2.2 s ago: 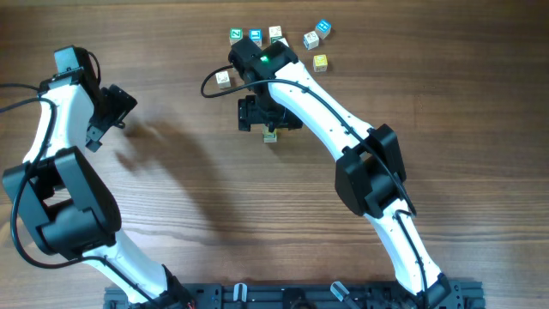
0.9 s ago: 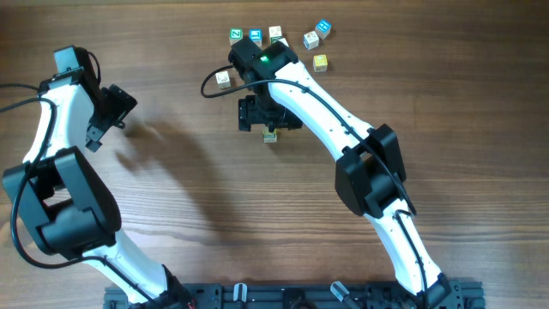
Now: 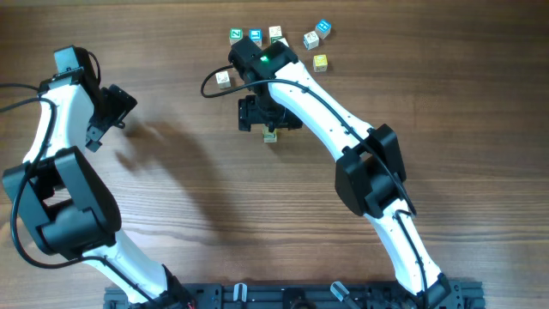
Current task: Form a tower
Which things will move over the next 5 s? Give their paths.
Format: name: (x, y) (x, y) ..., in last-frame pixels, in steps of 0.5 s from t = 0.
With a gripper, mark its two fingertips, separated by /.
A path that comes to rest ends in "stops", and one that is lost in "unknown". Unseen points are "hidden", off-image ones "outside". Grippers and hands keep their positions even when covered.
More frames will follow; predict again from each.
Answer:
robot's right gripper: (251, 128)/(288, 127) (252, 128)/(288, 127) (252, 128)/(287, 127) (253, 128)/(287, 127) (254, 128)/(284, 127) (259, 131)/(281, 130) (264, 131)/(277, 130) (259, 129)/(280, 128) (262, 130)/(276, 128) (261, 130)/(277, 127) (252, 129)/(284, 123)

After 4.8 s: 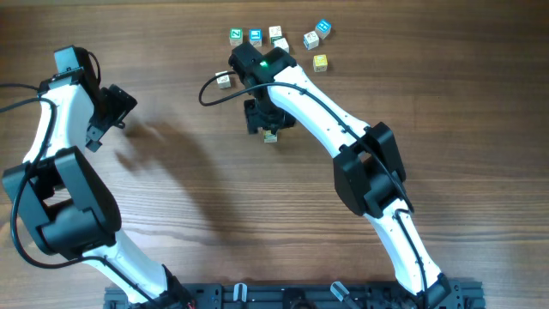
white block with yellow face: (281, 46) hidden (281, 46) hidden hidden hidden hidden hidden hidden (317, 105) (312, 107)
robot's right gripper: (257, 130)/(281, 126) (253, 70)/(289, 68) outside (268, 36)/(298, 28) (276, 49)/(296, 44) (269, 47)/(294, 40) (272, 43)/(290, 38) (276, 48)/(286, 45) (296, 45)/(307, 42) (313, 102)/(325, 102) (305, 106)/(316, 105)

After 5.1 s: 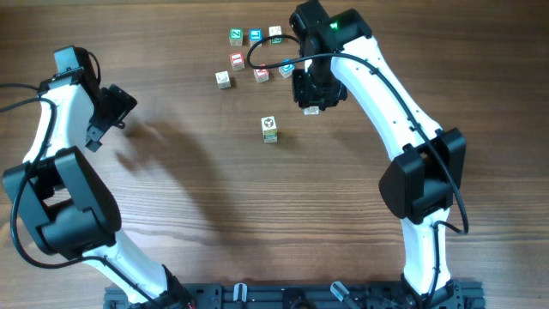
white block with yellow face: (311, 107) (311, 119) (310, 123) (282, 143) stops
robot's right gripper: (304, 106)/(316, 105) (306, 118)/(317, 117) (304, 122)/(316, 121) (295, 122)/(325, 121) (286, 120)/(317, 119) (286, 109)/(318, 114) (315, 110)/(315, 110) (304, 134)/(304, 135) (288, 139)/(288, 139) stops

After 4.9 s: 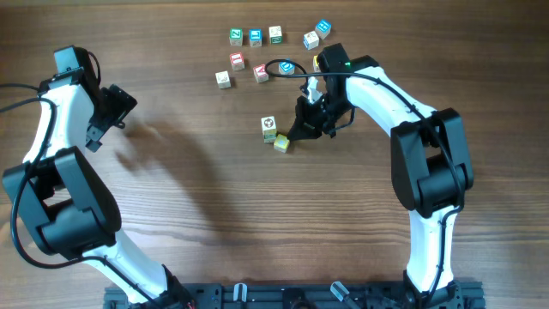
white block with yellow face: (282, 143) (282, 143) (282, 143) (285, 144) (291, 147) stops
robot's right gripper: (289, 138)/(290, 138) (288, 140)/(288, 140) (289, 140)/(289, 140) (298, 139)/(299, 140) (343, 135)/(350, 138) (315, 132)/(348, 144) (318, 131)/(343, 140) (311, 113)/(339, 119) (301, 132)/(321, 137) (298, 161)/(299, 161) (286, 158)/(286, 158)

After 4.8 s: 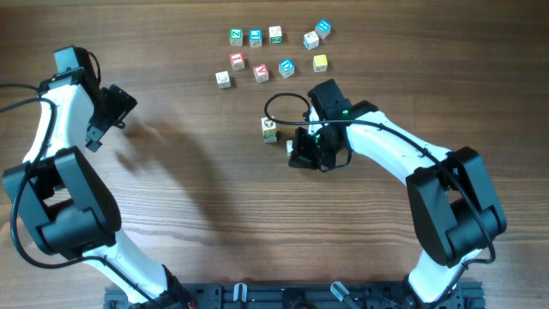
white block with yellow face: (293, 148) hidden hidden hidden (317, 130) (318, 133) (317, 133) (317, 133) hidden hidden hidden
robot's right gripper: (291, 163)/(291, 163) (286, 156)/(286, 156) (287, 154)/(287, 154) (292, 148)/(293, 148) (311, 140)/(311, 140) (318, 122)/(338, 131) (312, 124)/(335, 131) (312, 123)/(336, 130) (316, 131)/(333, 133) (317, 133)/(339, 134) (308, 132)/(346, 133)

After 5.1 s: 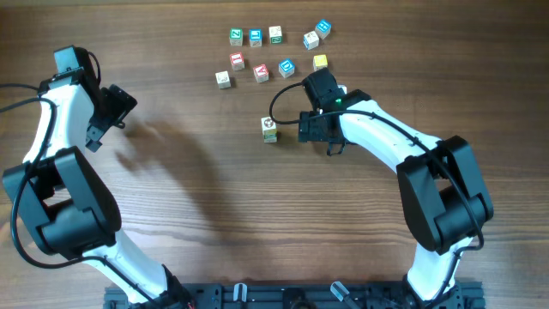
robot's right gripper: (309, 132)/(346, 133) (309, 132)/(346, 133) (311, 134)/(344, 135) (316, 132)/(345, 135) (320, 133)/(342, 136) (322, 129)/(339, 130) (321, 126)/(337, 128) (318, 128)/(340, 130) (323, 132)/(338, 134) stops

